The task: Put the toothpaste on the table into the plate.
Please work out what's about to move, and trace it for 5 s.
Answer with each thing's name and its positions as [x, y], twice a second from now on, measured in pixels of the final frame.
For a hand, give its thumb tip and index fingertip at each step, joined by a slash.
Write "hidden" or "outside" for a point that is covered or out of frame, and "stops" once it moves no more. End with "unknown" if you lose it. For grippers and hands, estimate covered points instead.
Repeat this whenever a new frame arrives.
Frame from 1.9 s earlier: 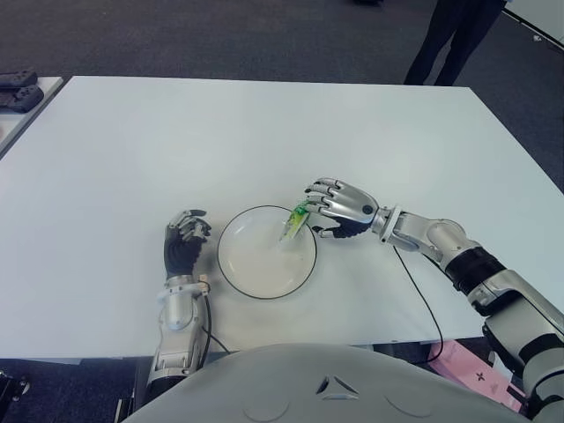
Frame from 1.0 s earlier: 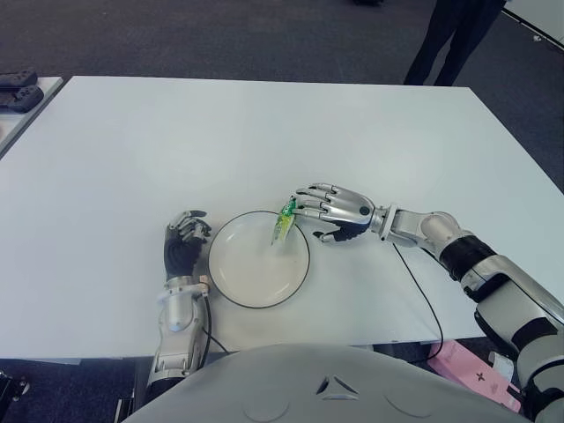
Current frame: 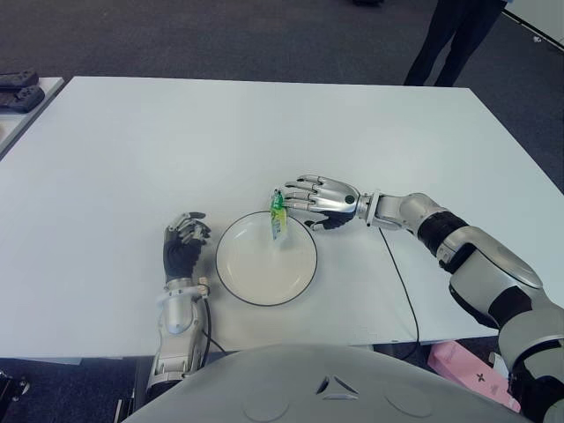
right robot hand: [305, 223]/[283, 204] [308, 217]/[286, 198] [318, 159]/[298, 127] [320, 158]/[301, 121] [321, 157]/[302, 118] [318, 166]/[298, 133] [311, 188]/[288, 164] [303, 194]/[278, 175] [298, 197]/[274, 180] [293, 201]/[267, 185] [292, 207]/[267, 192]

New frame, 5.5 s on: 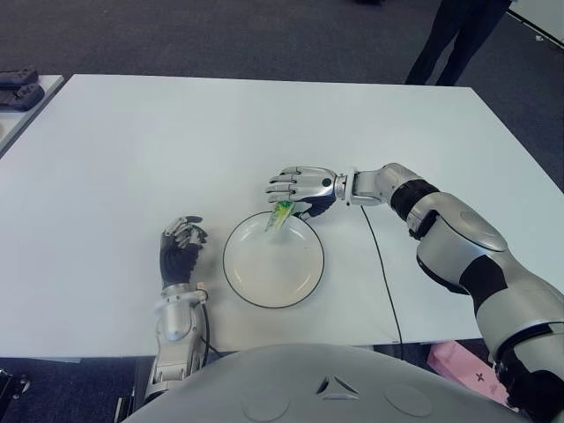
green toothpaste tube: [282, 212] [293, 222] [296, 223] [292, 220] [289, 212] [291, 211] [294, 216] [297, 220] [291, 238] [285, 256] [279, 274]
right robot hand: [293, 214]/[268, 200] [301, 218]/[271, 208] [301, 219]/[271, 209] [293, 214]/[278, 208] [288, 206]/[279, 201] [289, 206]/[279, 200] [291, 211]/[279, 205] [293, 217]/[279, 211] [288, 237]/[275, 228] [284, 257]/[271, 246] [279, 278]/[266, 263]

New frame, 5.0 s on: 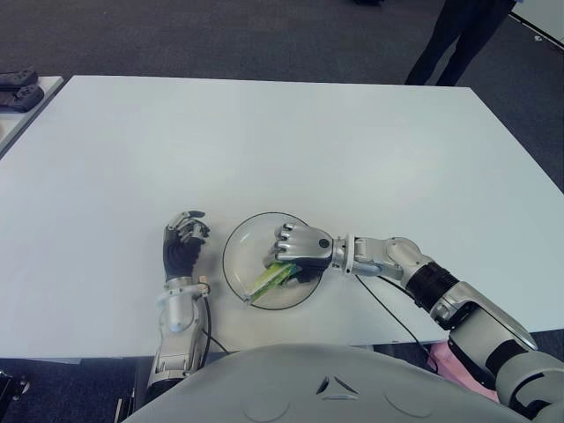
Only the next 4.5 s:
green toothpaste tube: [279, 274] [279, 269] [280, 265] stops
right robot hand: [279, 278]/[266, 263] [279, 280]/[257, 258] [278, 283]/[249, 253] [278, 283]/[245, 249] [286, 283]/[249, 239] [285, 247]/[279, 197] [311, 226]/[306, 193] [337, 211]/[332, 194] [354, 220]/[346, 206] [354, 220]/[346, 206]

